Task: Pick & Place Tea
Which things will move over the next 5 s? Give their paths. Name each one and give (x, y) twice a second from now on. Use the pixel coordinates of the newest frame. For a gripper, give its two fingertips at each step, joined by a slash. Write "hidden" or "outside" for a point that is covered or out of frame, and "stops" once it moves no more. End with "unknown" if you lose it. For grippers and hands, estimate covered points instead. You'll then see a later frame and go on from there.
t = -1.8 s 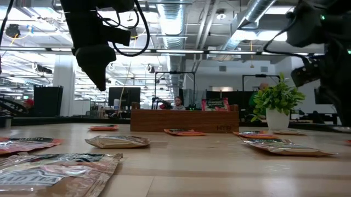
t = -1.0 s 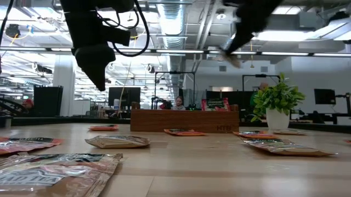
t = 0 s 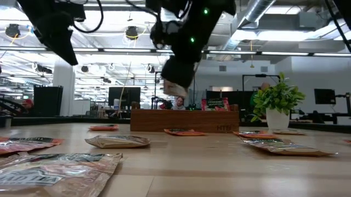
beige tea packet: (177, 85) (180, 90) (183, 94) (184, 99) (183, 101) (183, 103) (182, 104) (181, 107) (180, 110) (178, 113) (179, 114)
robot's left gripper: (76, 64)/(77, 64) (74, 57)/(76, 55) stops
robot's right gripper: (175, 77)/(175, 77) (181, 84)/(181, 84) (183, 86)/(183, 86) (183, 92)/(183, 92) (184, 92)/(184, 92) (183, 92)/(183, 92) (183, 94)/(184, 93) (186, 96)/(187, 93) (186, 96)/(188, 93) (177, 104)/(177, 103) (173, 104)/(173, 104)

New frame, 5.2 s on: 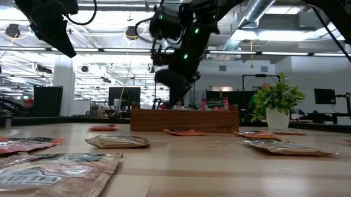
beige tea packet: (179, 114) (179, 115) (180, 113) (181, 110) (181, 106) stops
robot's right gripper: (172, 107)/(172, 107) (182, 115)/(182, 115) (170, 103)/(170, 103) (186, 99)/(186, 99) (187, 94)/(187, 94) (188, 100)/(188, 100) (192, 66)/(192, 66) (179, 52)/(180, 57) (177, 79)/(178, 82) (178, 87)/(179, 89) (177, 87)/(178, 89)

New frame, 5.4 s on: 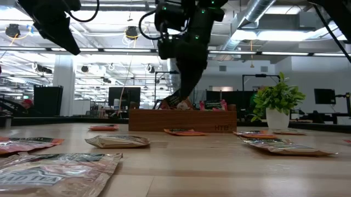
beige tea packet: (179, 107) (179, 111) (179, 112) (180, 115) (180, 117) (180, 117) (180, 118) (180, 118) (180, 117) (181, 117) (183, 114)
robot's right gripper: (182, 97)/(183, 98) (176, 96)/(177, 97) (178, 97)/(179, 98) (183, 102)/(183, 102) (184, 103)/(184, 103) (180, 101)/(180, 102) (180, 112)/(179, 112) (179, 112)/(179, 112) (179, 112)/(179, 112) (179, 111)/(179, 111) (178, 107)/(178, 107)

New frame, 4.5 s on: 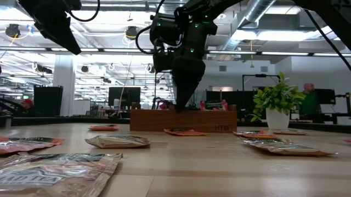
beige tea packet: (181, 117) (183, 114) (188, 110) (188, 107) (187, 108) (189, 111) (192, 116) (191, 112) (193, 113) stops
wooden tea box: (183, 119) (183, 119) (186, 119) (186, 119) (187, 119) (189, 119) (191, 119) (193, 119) stops
pink tea packet: (214, 114) (214, 114) (217, 114) (217, 114) (218, 114) (218, 115) (219, 115) stops
robot's left gripper: (80, 53)/(81, 52) (81, 53)/(82, 52) (81, 53)/(82, 52) (82, 52)/(84, 50) (83, 51)/(85, 50) (84, 51)/(85, 49) (84, 51)/(86, 49) (85, 50)/(86, 48) (85, 50)/(87, 48) (86, 49)/(88, 47) (87, 48)/(89, 46)
robot's right gripper: (179, 111)/(179, 111) (178, 107)/(178, 107) (183, 102)/(183, 102) (184, 95)/(184, 95) (183, 98)/(183, 98) (186, 106)/(186, 106) (187, 108)/(187, 108) (189, 102)/(189, 102) (189, 103)/(189, 103) (190, 104)/(189, 106) (201, 83)/(201, 86)

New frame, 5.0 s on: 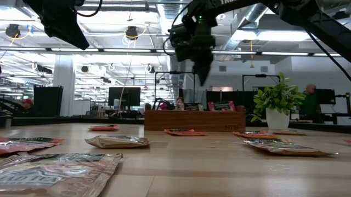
robot's left gripper: (87, 48)/(89, 46) (86, 50)/(88, 47) (89, 52)/(91, 50) (90, 60)/(93, 58) (94, 64)/(97, 62) (96, 64)/(98, 62) stops
robot's right gripper: (201, 83)/(201, 86) (249, 78)/(248, 81) (274, 105)/(274, 106) (287, 126)/(287, 126) (288, 130)/(289, 129) (290, 131)/(290, 130) (289, 130)/(289, 130) (291, 130)/(290, 130) (290, 123)/(291, 123) (291, 128)/(291, 128) (299, 139)/(300, 139)

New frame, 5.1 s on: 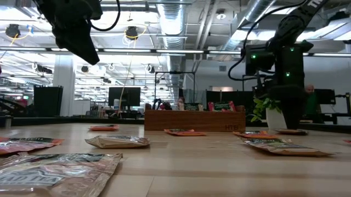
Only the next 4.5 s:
beige tea packet: (291, 132) (287, 117) (262, 80) (208, 75) (192, 92) (190, 100) (191, 102) (192, 103) (192, 111) (192, 115)
robot's right gripper: (298, 138)/(298, 138) (296, 124)/(296, 124) (264, 77)/(264, 77) (203, 65)/(203, 65) (191, 89)/(191, 89) (190, 91)/(190, 91) (188, 93)/(188, 93) (191, 94)/(191, 94) (191, 96)/(190, 94) (198, 80)/(197, 78)

